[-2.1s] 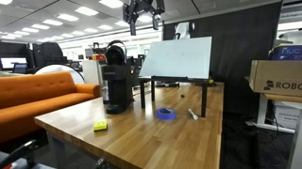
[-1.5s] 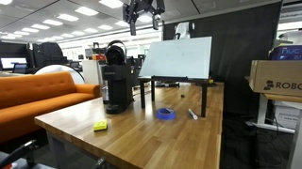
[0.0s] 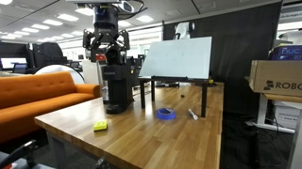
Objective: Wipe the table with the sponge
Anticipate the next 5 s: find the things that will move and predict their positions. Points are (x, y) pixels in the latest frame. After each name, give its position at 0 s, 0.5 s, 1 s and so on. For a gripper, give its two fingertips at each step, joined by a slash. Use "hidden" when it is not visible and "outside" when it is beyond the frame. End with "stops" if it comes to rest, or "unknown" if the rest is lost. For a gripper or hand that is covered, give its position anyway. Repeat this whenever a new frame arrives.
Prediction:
gripper: (119, 63)/(94, 63) (114, 66)/(89, 66) (114, 66)/(89, 66) (114, 66)/(89, 66) (112, 77)/(85, 76) (111, 89)/(86, 89) (105, 102)/(81, 103) (103, 111)/(79, 114) (103, 119)/(80, 122) (107, 121)/(85, 126) (108, 120)/(87, 123)

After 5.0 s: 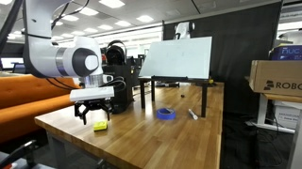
yellow sponge: (100, 126) (100, 126) (100, 126) (99, 126) (109, 126) (121, 127) (133, 128) (144, 129) (140, 128) (131, 125) (122, 122)
gripper: (108, 120)/(87, 123) (109, 120)/(89, 123) (109, 123)/(89, 127) (106, 126)/(94, 128) (113, 126)/(102, 128) (128, 127)/(117, 129) (133, 129)/(123, 129) (150, 131)/(140, 130) (162, 134)/(152, 132) (154, 131)/(144, 129) (129, 124)/(120, 122)

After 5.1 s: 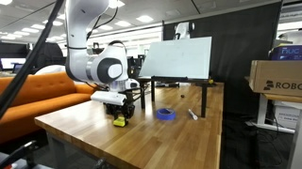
yellow sponge: (120, 122) (133, 125) (145, 128) (148, 128) (144, 127) (134, 125) (125, 124) (133, 126) (153, 131) (158, 133) (155, 131)
gripper: (126, 124)/(117, 122) (128, 124)/(119, 123) (150, 129)/(140, 128) (164, 134)/(153, 132) (150, 129)/(141, 128) (125, 124)/(115, 123) (121, 124)/(112, 123) (138, 127)/(129, 126) (161, 133)/(150, 132) (168, 136)/(157, 134) (168, 131)/(150, 129)

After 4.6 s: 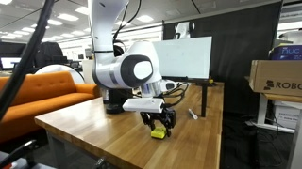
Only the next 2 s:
yellow sponge: (159, 133) (154, 131) stops
gripper: (169, 136)/(155, 134) (168, 129)/(149, 127) (167, 122)/(149, 120) (165, 103)/(147, 102) (158, 78)/(139, 78)

